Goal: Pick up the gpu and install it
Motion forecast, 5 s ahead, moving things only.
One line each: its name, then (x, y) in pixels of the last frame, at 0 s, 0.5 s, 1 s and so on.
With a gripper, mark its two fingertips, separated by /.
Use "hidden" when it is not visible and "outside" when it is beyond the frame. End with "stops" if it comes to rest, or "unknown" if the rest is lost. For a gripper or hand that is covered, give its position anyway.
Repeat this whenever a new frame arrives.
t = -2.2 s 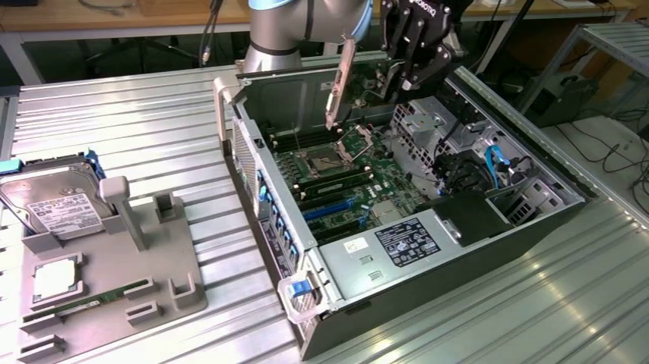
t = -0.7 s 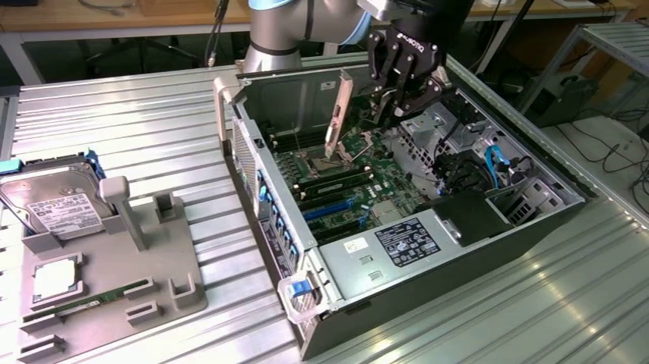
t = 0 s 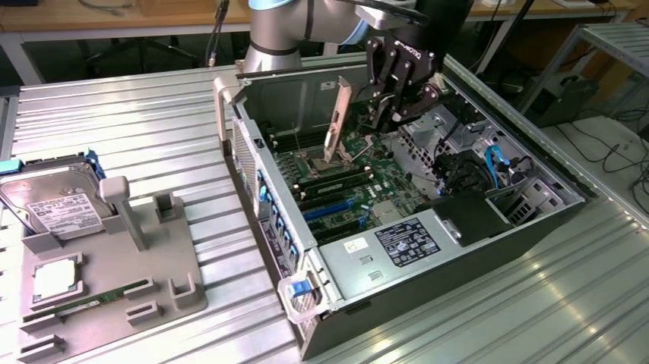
graphics card with metal bracket: (367, 122) (367, 124) (367, 126) (366, 128) (366, 130) (366, 132) (365, 135) (364, 138) (363, 142) (361, 147) (360, 150)
gripper: (379, 121)/(388, 129) (378, 123)/(387, 131) (378, 125)/(386, 134) (377, 128)/(385, 136) (377, 130)/(385, 138) (376, 131)/(384, 140) (375, 134)/(383, 142) (375, 136)/(383, 144) (373, 139)/(381, 148) (371, 145)/(378, 154) (370, 148)/(378, 156)

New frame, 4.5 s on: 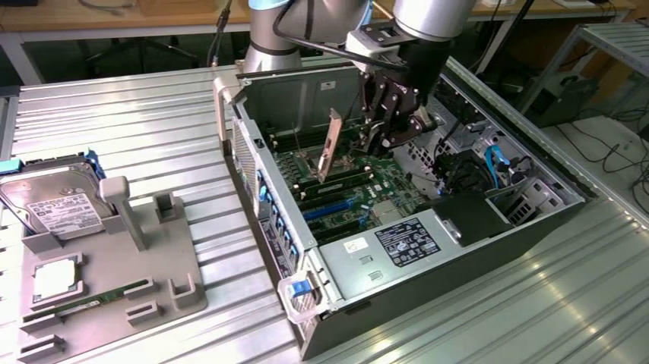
graphics card with metal bracket: (361, 147) (360, 150) (359, 152) (358, 155) (356, 157) (355, 159) (353, 161) (352, 164) (350, 167) (348, 170) (346, 174)
gripper: (371, 145)/(378, 154) (370, 148)/(378, 156) (370, 150)/(377, 159) (368, 152)/(375, 160) (366, 153)/(373, 162) (365, 156)/(372, 165) (364, 160)/(370, 169) (363, 163)/(369, 172) (364, 167)/(370, 176) (360, 171)/(366, 179) (358, 174)/(364, 183)

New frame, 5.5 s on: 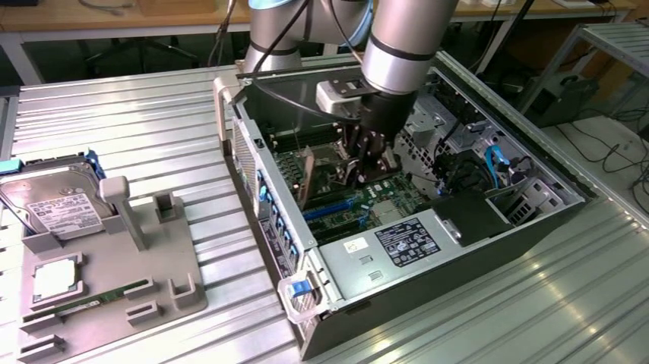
graphics card with metal bracket: (341, 177) (339, 178) (335, 180) (330, 183) (328, 188) (326, 192) (326, 194) (324, 195) (321, 197) stops
gripper: (352, 179)/(357, 188) (350, 179)/(355, 187) (344, 181)/(349, 190) (340, 184)/(345, 193) (338, 188)/(343, 197) (337, 191)/(342, 200) (337, 193)/(342, 202) (334, 194)/(339, 203) (331, 195)/(336, 204) (329, 197)/(334, 206) (327, 199)/(332, 208)

